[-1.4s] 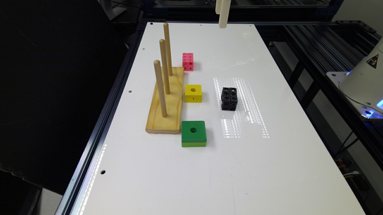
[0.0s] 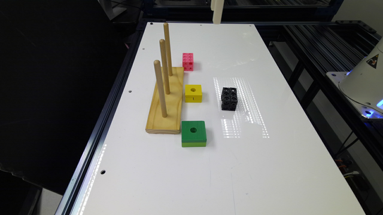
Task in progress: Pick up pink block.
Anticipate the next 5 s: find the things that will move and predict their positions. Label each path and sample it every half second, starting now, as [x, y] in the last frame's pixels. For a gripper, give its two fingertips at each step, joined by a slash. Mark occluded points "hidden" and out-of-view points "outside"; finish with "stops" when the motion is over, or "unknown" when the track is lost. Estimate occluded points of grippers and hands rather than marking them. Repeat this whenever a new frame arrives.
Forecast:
white robot gripper: [217, 23]/[213, 10] [210, 21]/[208, 8] [203, 18]/[202, 6] [201, 18]/[200, 6] [200, 18]/[200, 6] [198, 25]/[198, 12] [195, 40]/[195, 27] [193, 51]/[194, 37] [191, 59]/[192, 45] [189, 63]/[189, 49] [186, 67]/[187, 53]

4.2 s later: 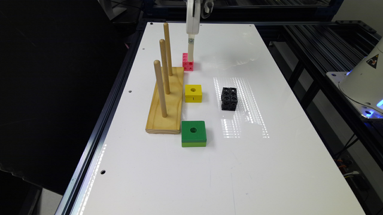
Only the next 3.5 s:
pink block: [188, 62] [188, 62] [188, 62] [188, 62] [188, 60] [187, 53] [188, 46] [188, 35]
white robot gripper: [190, 61]/[191, 47] [188, 65]/[188, 51] [186, 70]/[187, 56] [187, 73]/[187, 60] [187, 69]/[187, 59] [186, 63]/[187, 53] [186, 56]/[187, 45] [187, 46]/[188, 35]

